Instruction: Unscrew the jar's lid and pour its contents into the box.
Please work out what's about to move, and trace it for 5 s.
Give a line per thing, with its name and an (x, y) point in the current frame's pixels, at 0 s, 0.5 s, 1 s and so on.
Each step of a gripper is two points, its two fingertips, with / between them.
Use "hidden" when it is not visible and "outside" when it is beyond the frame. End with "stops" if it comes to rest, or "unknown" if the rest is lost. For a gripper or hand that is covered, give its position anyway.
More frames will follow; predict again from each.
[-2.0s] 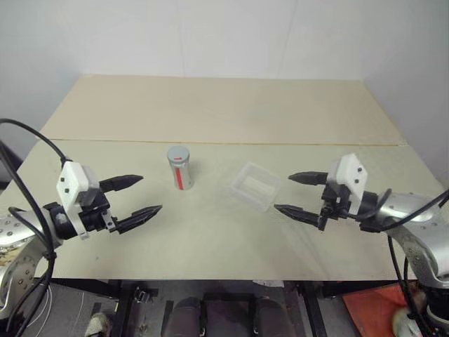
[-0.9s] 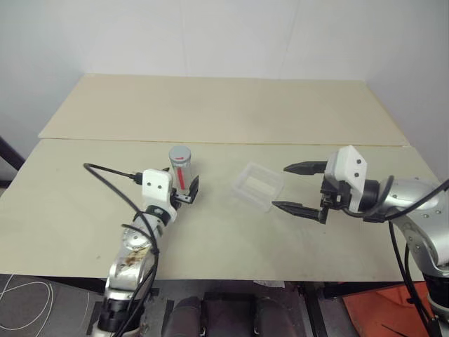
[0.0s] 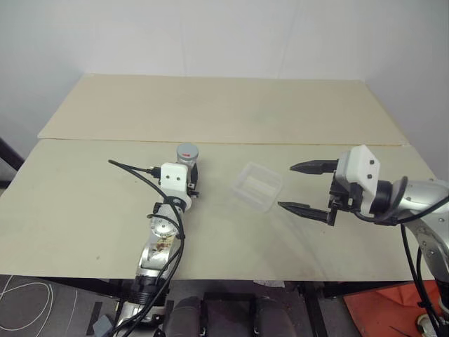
silver jar with red stripe: (187, 167) (184, 158) (197, 165) (210, 172) (216, 189) (215, 192) (209, 179) (208, 178) (201, 179) (207, 177) (206, 174)
grey lid with red mark: (187, 151) (182, 143) (195, 147) (208, 152) (216, 167) (215, 173) (208, 160) (207, 159) (199, 159) (206, 158) (205, 153)
left gripper: (178, 159)/(196, 161) (173, 152)/(194, 157) (192, 157)/(205, 166) (210, 162)/(216, 175) (219, 173)/(223, 196) (217, 176)/(221, 200) (212, 166)/(215, 185) (211, 166)/(214, 185) (203, 166)/(207, 186) (209, 165)/(211, 184) (208, 161)/(211, 180)
right gripper: (289, 168)/(277, 203) (282, 167)/(269, 202) (251, 156)/(239, 186) (220, 144)/(208, 169) (202, 152)/(205, 183) (202, 154)/(213, 197) (213, 138)/(203, 178) (205, 138)/(192, 172) (238, 127)/(222, 155) (205, 132)/(192, 167) (204, 135)/(192, 169)

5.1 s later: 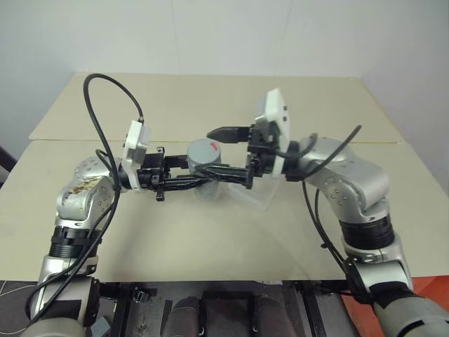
silver jar with red stripe: (206, 173) (201, 176) (202, 175) (203, 175) (203, 175) (204, 175) (204, 175) (208, 169) (214, 150) (220, 133) (221, 131)
grey lid with red mark: (204, 152) (200, 156) (201, 156) (201, 155) (204, 152) (217, 135) (231, 118) (266, 129) (288, 170) (303, 196) (305, 196)
left gripper: (208, 161)/(211, 179) (204, 164)/(208, 183) (205, 164)/(209, 183) (205, 164)/(209, 183) (206, 164)/(209, 183) (206, 164)/(210, 183) (207, 165)/(211, 184) (209, 160)/(213, 178) (213, 141)/(221, 158) (222, 123)/(227, 141) (223, 121)/(227, 139)
right gripper: (206, 136)/(194, 168) (238, 127)/(225, 158) (228, 131)/(217, 165) (225, 133)/(214, 168) (224, 135)/(213, 169) (227, 121)/(217, 148) (230, 106)/(221, 128) (262, 119)/(251, 133) (295, 150)/(277, 164) (306, 160)/(286, 177) (302, 157)/(283, 177)

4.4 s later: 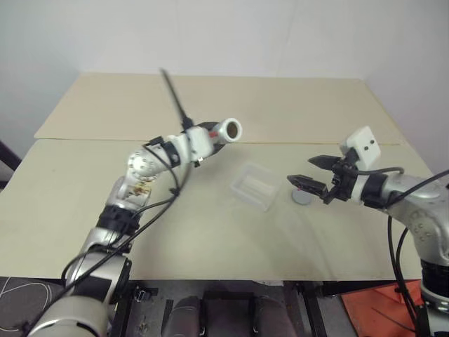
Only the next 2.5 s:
silver jar with red stripe: (220, 133) (221, 131) (221, 130) (213, 133) (203, 152) (194, 168)
left gripper: (222, 124)/(227, 141) (223, 121)/(227, 139) (224, 119)/(227, 137) (212, 124)/(219, 140) (192, 152)/(208, 167) (168, 176)/(189, 193)
right gripper: (307, 160)/(287, 177) (303, 158)/(284, 177) (299, 156)/(280, 177) (296, 153)/(279, 176) (296, 154)/(280, 178) (297, 159)/(280, 183)

